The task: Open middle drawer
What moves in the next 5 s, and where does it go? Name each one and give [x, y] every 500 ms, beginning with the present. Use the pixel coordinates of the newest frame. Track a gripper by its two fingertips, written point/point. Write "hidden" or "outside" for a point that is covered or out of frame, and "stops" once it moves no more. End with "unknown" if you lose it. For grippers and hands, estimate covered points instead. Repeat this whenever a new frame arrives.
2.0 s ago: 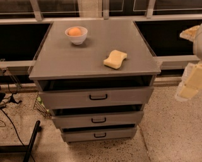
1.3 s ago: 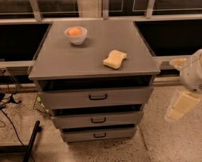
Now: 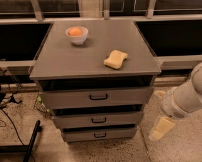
robot gripper: [155, 93]/[151, 139] [146, 104]/[141, 146] [140, 109]/[133, 148] [134, 111]/[127, 148] [128, 112]/[121, 148] [121, 113]/[114, 146] [118, 112]/[112, 146] [119, 111]/[113, 145] [118, 109]/[113, 141] [118, 106]/[112, 137] [117, 104]/[111, 134]

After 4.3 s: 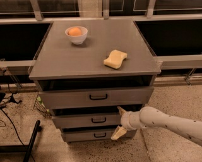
gray drawer with black handle: [98, 119] [98, 119] [98, 119] [98, 119] [98, 119] [98, 120] [98, 121] [98, 122] [98, 124] [98, 126] [98, 127]
robot gripper: [118, 107]/[112, 139] [117, 105]/[112, 135] [117, 105]/[111, 134] [117, 105]/[111, 134] [116, 106]/[111, 134] [118, 109]/[114, 138] [120, 112]/[116, 141] [123, 115]/[121, 145] [125, 119]/[125, 149] [125, 122]/[126, 149] [125, 124]/[125, 149]

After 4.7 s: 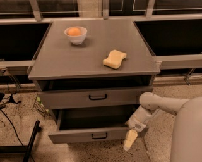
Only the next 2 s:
gray drawer with black handle: [98, 127] [98, 127] [99, 128] [99, 130] [99, 131]
robot gripper: [125, 123]/[126, 149] [125, 124]/[125, 149] [128, 126]/[128, 151] [131, 130]/[132, 156] [134, 133]/[135, 160]

